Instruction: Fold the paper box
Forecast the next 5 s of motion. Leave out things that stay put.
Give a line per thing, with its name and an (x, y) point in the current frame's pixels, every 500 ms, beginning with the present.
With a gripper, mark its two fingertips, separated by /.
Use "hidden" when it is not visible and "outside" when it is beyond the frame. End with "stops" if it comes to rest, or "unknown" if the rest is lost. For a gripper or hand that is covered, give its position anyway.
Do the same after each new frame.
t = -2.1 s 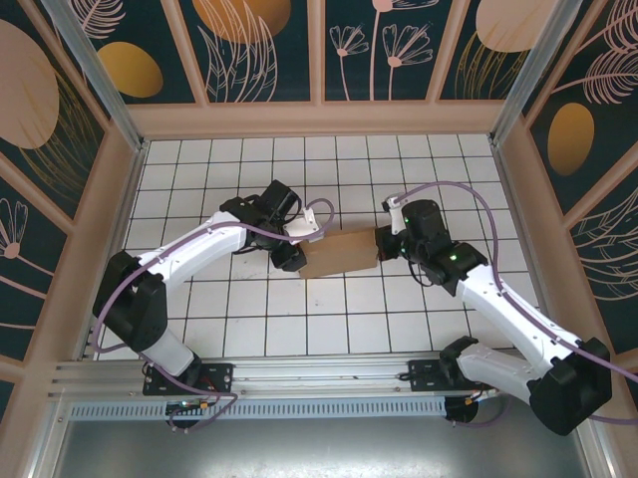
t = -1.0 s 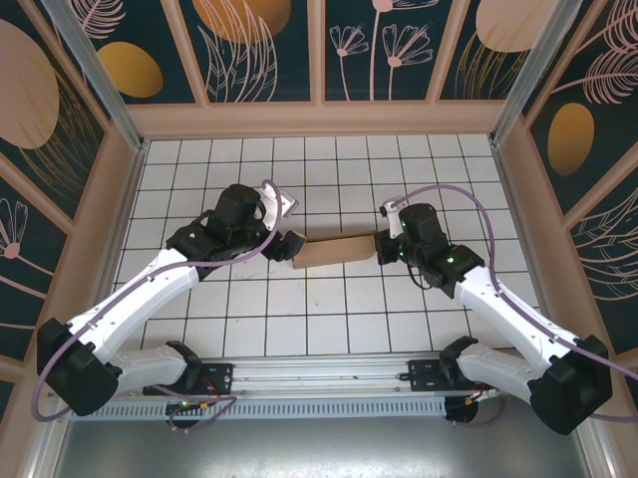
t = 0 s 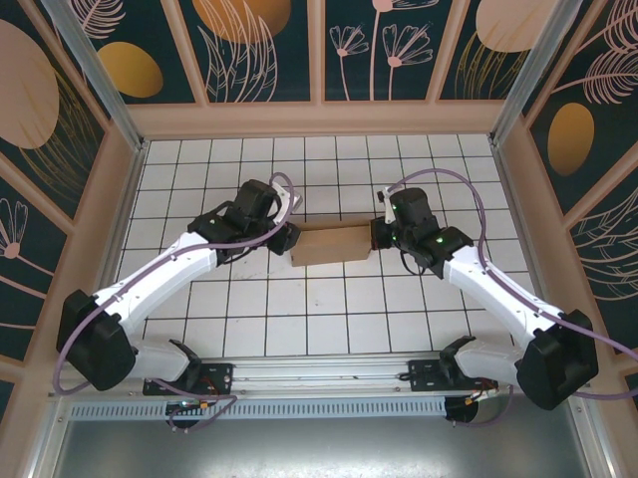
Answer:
brown cardboard box: (332, 243) (332, 243) (335, 242) (337, 237) (337, 236) (338, 241) (339, 260) (342, 258) stops
robot's left gripper: (287, 227)/(296, 232) (289, 230)/(289, 230) (293, 227)/(293, 227) (297, 220)/(297, 220) (299, 216)/(299, 216) (300, 214)/(300, 214) (300, 231)/(301, 231) (302, 228)/(307, 228) (301, 220)/(317, 220) (290, 213)/(312, 208) (296, 234)/(311, 228)
robot's right gripper: (375, 225)/(375, 225) (375, 226)/(375, 226) (376, 224)/(376, 224) (378, 221)/(378, 221) (379, 220)/(379, 220) (379, 220)/(379, 220) (380, 234)/(380, 234) (384, 233)/(385, 233) stops

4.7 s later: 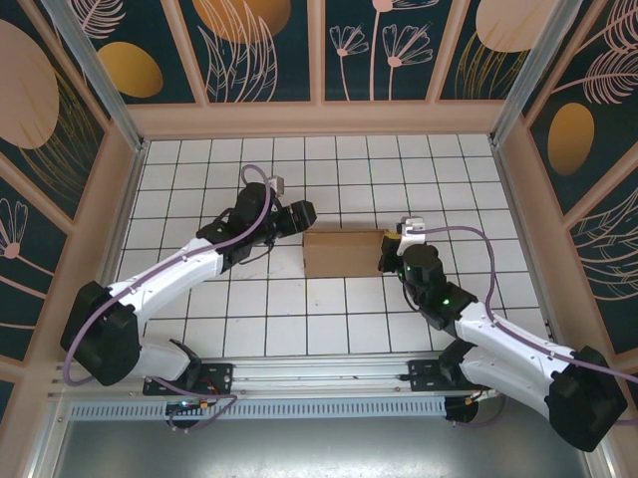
robot's left gripper: (292, 218)/(312, 211) (297, 240)/(311, 233) (302, 242)/(310, 238) (302, 240)/(309, 236) (302, 240)/(310, 236) (303, 240)/(308, 238) (304, 240)/(309, 238) (306, 240)/(309, 238) (296, 245)/(318, 237) (276, 216)/(303, 206) (264, 226)/(291, 215)
robot's right gripper: (388, 234)/(388, 234) (390, 235)/(390, 235) (390, 240)/(390, 240) (377, 240)/(402, 235) (384, 223)/(403, 231) (389, 240)/(389, 240) (379, 233)/(393, 240) (386, 241)/(389, 243) (365, 224)/(395, 217) (334, 246)/(347, 216) (333, 255)/(336, 242)

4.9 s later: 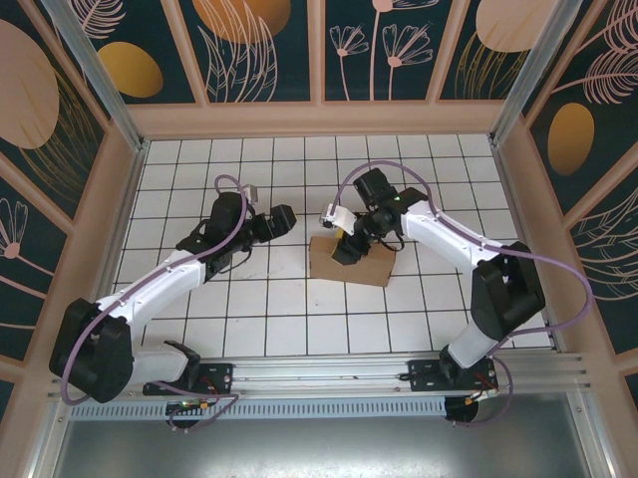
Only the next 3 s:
brown cardboard box: (352, 262) (338, 232) (324, 224) (312, 230) stops
robot's left gripper: (264, 226)/(291, 215) (257, 227)/(281, 215) (227, 246)/(248, 228) (222, 244)/(244, 227) (188, 213)/(223, 207) (177, 218)/(214, 215) (167, 219)/(203, 213)
robot's right gripper: (333, 257)/(336, 242) (328, 243)/(331, 230) (297, 225)/(299, 211) (292, 254)/(295, 219) (356, 215)/(385, 193) (420, 221)/(453, 221) (424, 217)/(456, 217)

